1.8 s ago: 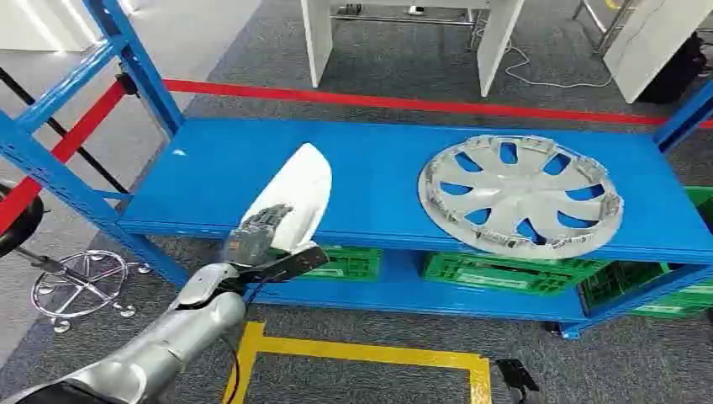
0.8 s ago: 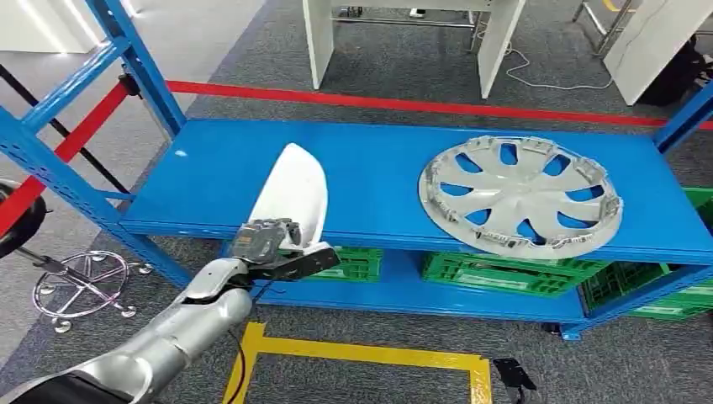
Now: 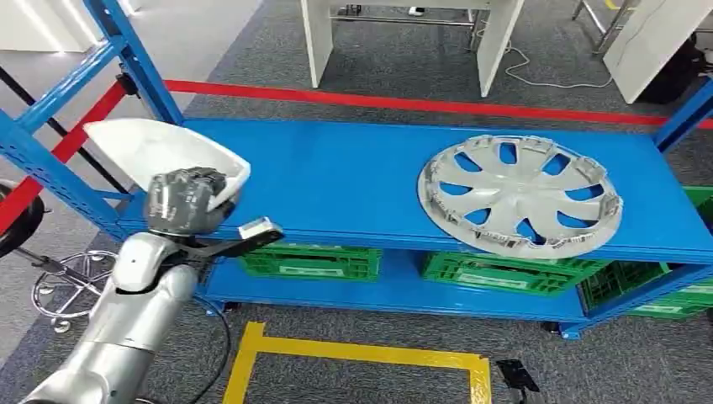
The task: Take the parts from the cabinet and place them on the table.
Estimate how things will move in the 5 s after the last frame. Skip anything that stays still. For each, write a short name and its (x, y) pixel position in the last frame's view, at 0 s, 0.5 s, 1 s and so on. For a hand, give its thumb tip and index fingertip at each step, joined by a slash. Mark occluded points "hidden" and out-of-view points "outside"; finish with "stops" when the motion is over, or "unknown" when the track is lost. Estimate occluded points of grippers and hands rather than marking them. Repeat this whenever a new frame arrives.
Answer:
white curved plastic part: (169, 160) (65, 128) (45, 132) (136, 140) (207, 147) (235, 146) (263, 144) (286, 142) (282, 140) (257, 143) (226, 142)
left robot hand: (236, 201)/(225, 179) (145, 167)/(116, 155) (120, 156)/(74, 158) (194, 173)/(174, 155) (253, 165)/(231, 148) (280, 167)/(260, 149) (308, 169)/(290, 150) (330, 175)/(315, 155) (327, 192)/(318, 174) (305, 201)/(295, 181) (279, 200)/(264, 181)
right robot hand: outside outside outside outside outside outside outside outside (472, 379)/(529, 368) (480, 363)/(540, 357) (481, 358)/(543, 355)

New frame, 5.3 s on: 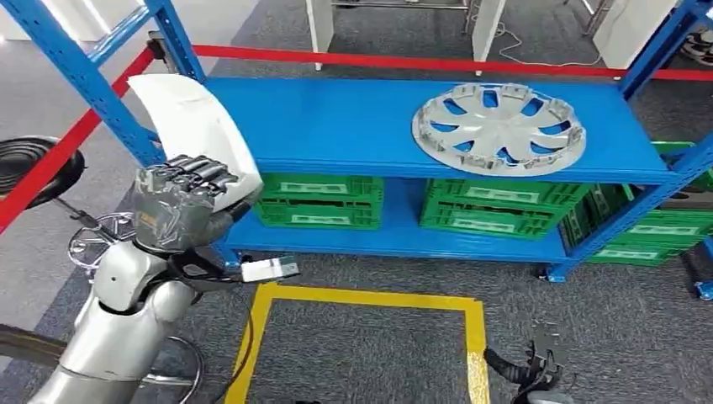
white curved plastic part: (197, 142) (205, 136) (205, 134) (186, 128) (166, 126) (164, 120) (172, 117) (178, 116) stops
left robot hand: (253, 199)/(236, 179) (263, 199)/(245, 180) (261, 196)/(244, 177) (243, 192)/(226, 167) (227, 189)/(208, 163) (228, 182)/(206, 156) (237, 176)/(214, 153) (245, 165)/(216, 148) (247, 171)/(222, 149) (248, 164)/(221, 146) (250, 157)/(221, 143)
right robot hand: (487, 353)/(549, 353) (482, 342)/(548, 347) (501, 342)/(556, 342) (517, 348)/(575, 358) (525, 352)/(583, 363) (500, 356)/(557, 353) (502, 377)/(562, 369) (503, 384)/(564, 374) (502, 389)/(562, 377) (504, 393)/(562, 380) (506, 397)/(561, 382)

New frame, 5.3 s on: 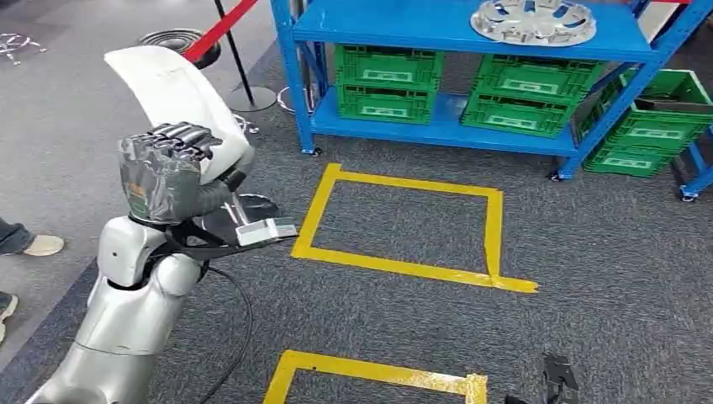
white curved plastic part: (180, 114) (180, 113) (178, 109) (179, 114) (179, 112) (172, 110) (173, 109) (169, 113) (169, 109) stops
left robot hand: (251, 153)/(221, 142) (251, 152)/(220, 141) (251, 150)/(221, 141) (248, 150)/(216, 142) (248, 148)/(216, 140) (243, 148)/(211, 140) (245, 146)/(215, 137) (241, 148)/(208, 141) stops
human hand on the left: outside outside outside (51, 101)/(44, 103) (156, 61)/(149, 63) (230, 65)/(223, 64) (322, 60)/(316, 58) (396, 59)/(390, 56) (494, 65)/(489, 61) (592, 83)/(588, 79) outside

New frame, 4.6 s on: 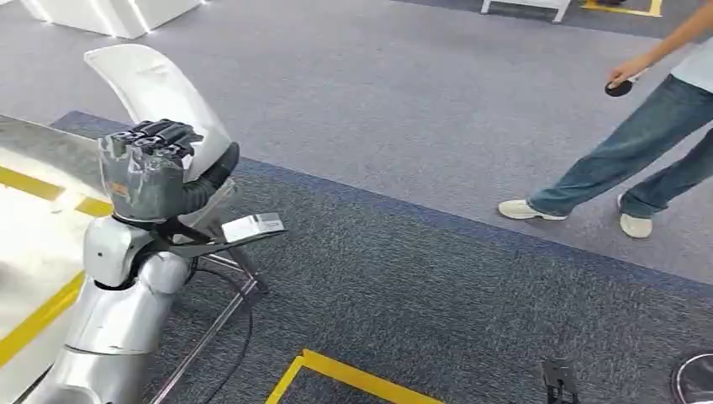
white curved plastic part: (162, 109) (165, 107) (165, 111) (166, 109) (167, 112) (166, 115) (166, 115) (178, 109) (190, 104) (201, 100) (205, 117)
black bag: hidden (6, 87) (83, 68) (194, 46) (286, 41) (368, 37) (406, 37) (411, 36) (417, 36) stops
left robot hand: (235, 145)/(202, 137) (242, 144)/(211, 136) (236, 144)/(202, 135) (237, 141)/(205, 132) (237, 142)/(203, 133) (235, 144)/(201, 135) (235, 146)/(201, 137) (246, 142)/(213, 131) (257, 137)/(225, 125) (262, 126)/(234, 109) (259, 134)/(242, 114)

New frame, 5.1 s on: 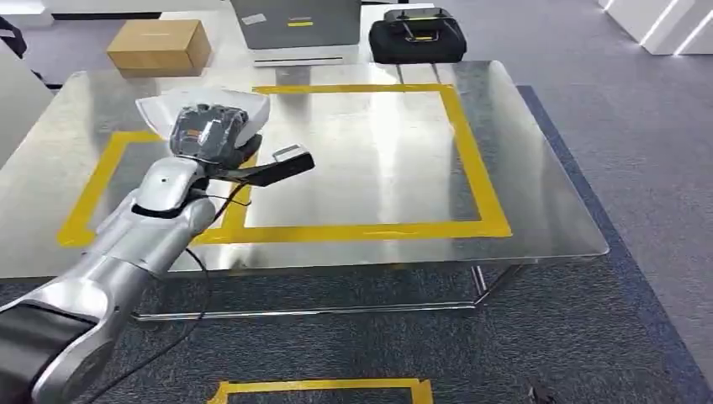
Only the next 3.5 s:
white curved plastic part: (206, 121) (208, 144) (206, 163) (199, 171) (191, 176) (186, 180) (185, 182) (180, 196)
black bag: (418, 36) (418, 36) (418, 36) (418, 36) (418, 36) (418, 31) (419, 20) (418, 19)
left robot hand: (258, 136)/(244, 115) (258, 160)/(251, 136) (256, 181)/(256, 154) (250, 190)/(249, 162) (243, 195)/(235, 166) (241, 190)/(228, 159) (247, 171)/(228, 134) (261, 148)/(237, 108)
human hand on the right: outside outside outside outside outside (462, 21)/(472, 29) (456, 1)/(465, 10) (452, 1)/(460, 7)

